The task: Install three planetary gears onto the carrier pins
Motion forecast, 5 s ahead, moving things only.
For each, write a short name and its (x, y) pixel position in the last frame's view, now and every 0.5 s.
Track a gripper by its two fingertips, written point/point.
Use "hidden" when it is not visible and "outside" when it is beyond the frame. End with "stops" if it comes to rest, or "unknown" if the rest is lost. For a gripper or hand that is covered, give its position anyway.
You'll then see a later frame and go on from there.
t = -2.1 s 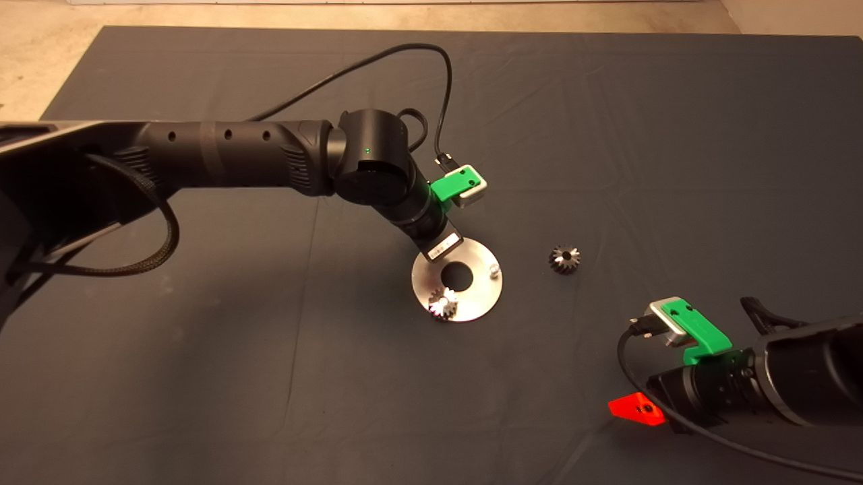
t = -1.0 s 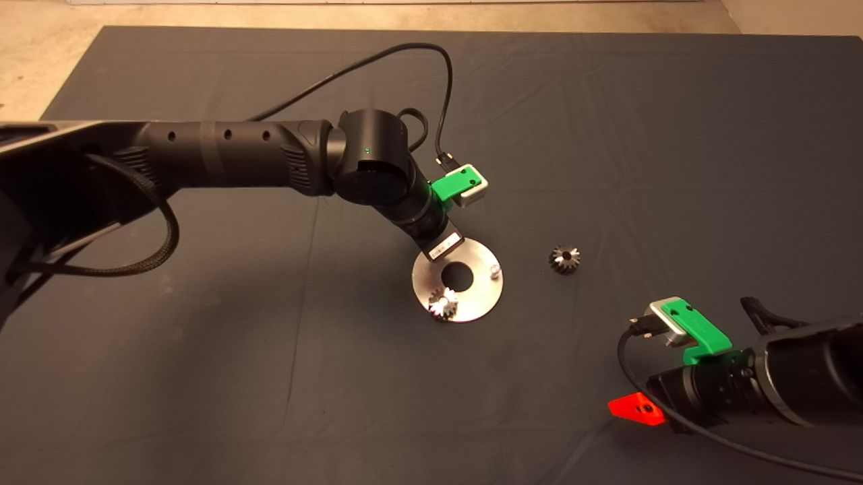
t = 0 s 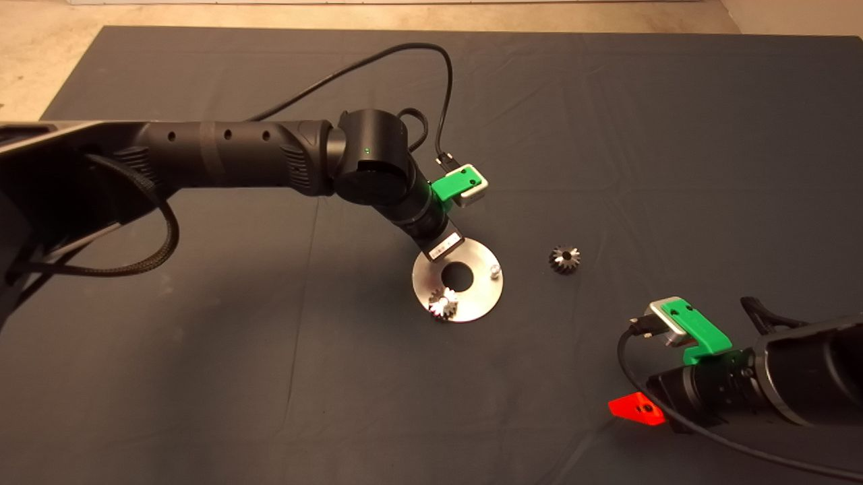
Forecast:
robot's left gripper: (438, 235)/(446, 244) (438, 235)/(446, 244) (437, 233)/(448, 246) (438, 232)/(451, 247) (437, 230)/(453, 250) (433, 229)/(449, 249) (436, 233)/(453, 253) (435, 234)/(451, 253) (435, 233)/(451, 253) (434, 234)/(452, 256) (413, 245)/(432, 272)

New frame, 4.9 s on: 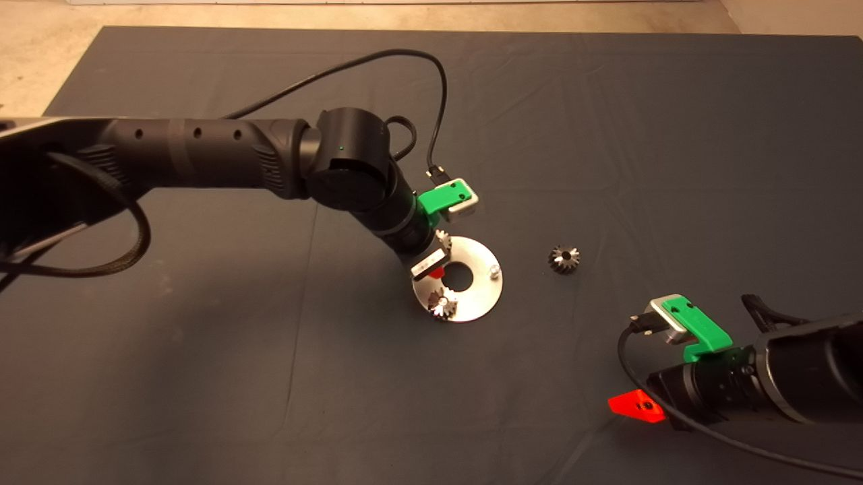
robot's left gripper: (419, 243)/(439, 269) (358, 234)/(381, 266) (325, 253)/(356, 291) (262, 322)/(301, 366) (249, 329)/(294, 373) (248, 339)/(297, 385) (249, 347)/(298, 394) stops
robot's right gripper: (617, 403)/(678, 384) (617, 397)/(678, 378) (618, 384)/(678, 363) (622, 345)/(684, 324) (619, 323)/(681, 303) (598, 307)/(658, 290) (579, 291)/(637, 276) (554, 275)/(610, 260) (544, 262)/(599, 249) (540, 255)/(594, 243) (541, 265)/(591, 254)

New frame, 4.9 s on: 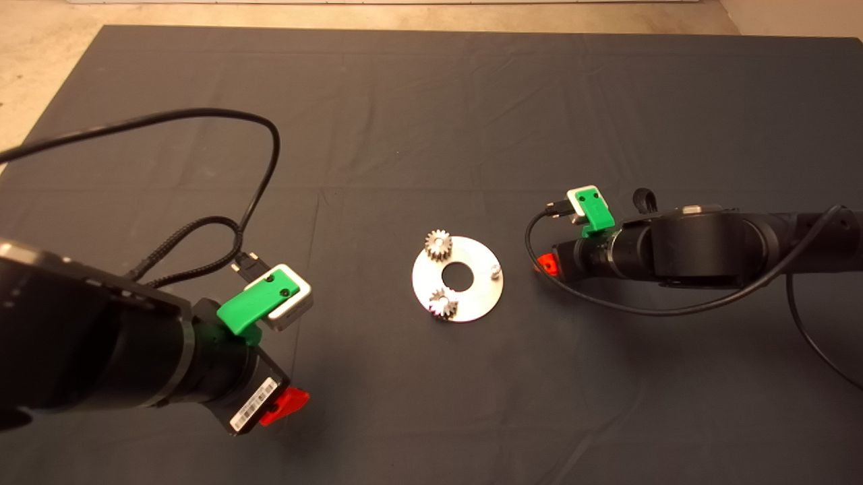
silver planetary gear: hidden (565, 260) hidden hidden hidden hidden hidden (548, 264) (543, 247) (516, 254) (499, 265)
robot's right gripper: (540, 260)/(593, 249) (542, 266)/(588, 255) (544, 264)/(585, 255) (543, 261)/(578, 253) (546, 260)/(575, 254) (550, 259)/(573, 254) (550, 260)/(571, 256) (542, 266)/(562, 259) (536, 247)/(557, 239) (506, 259)/(527, 249) (489, 264)/(510, 253)

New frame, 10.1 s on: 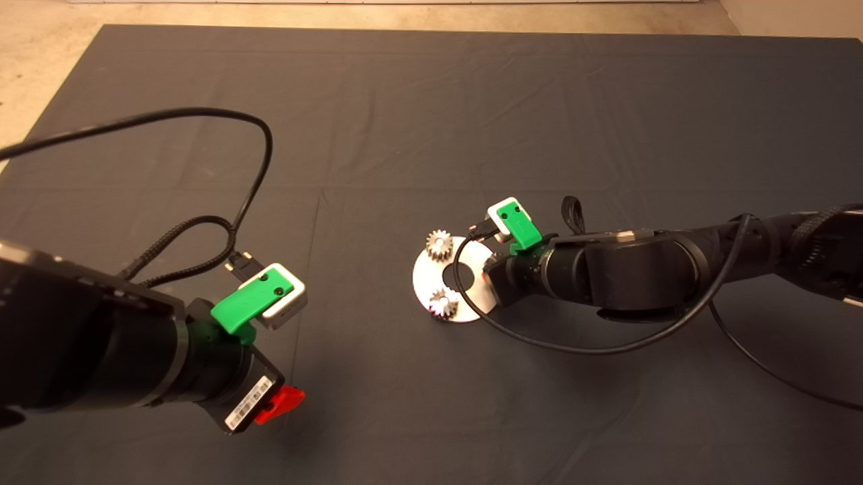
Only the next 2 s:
robot's right gripper: (487, 271)/(507, 260) (485, 272)/(508, 260) (481, 275)/(511, 259) (481, 295)/(518, 270) (553, 334)/(590, 306)

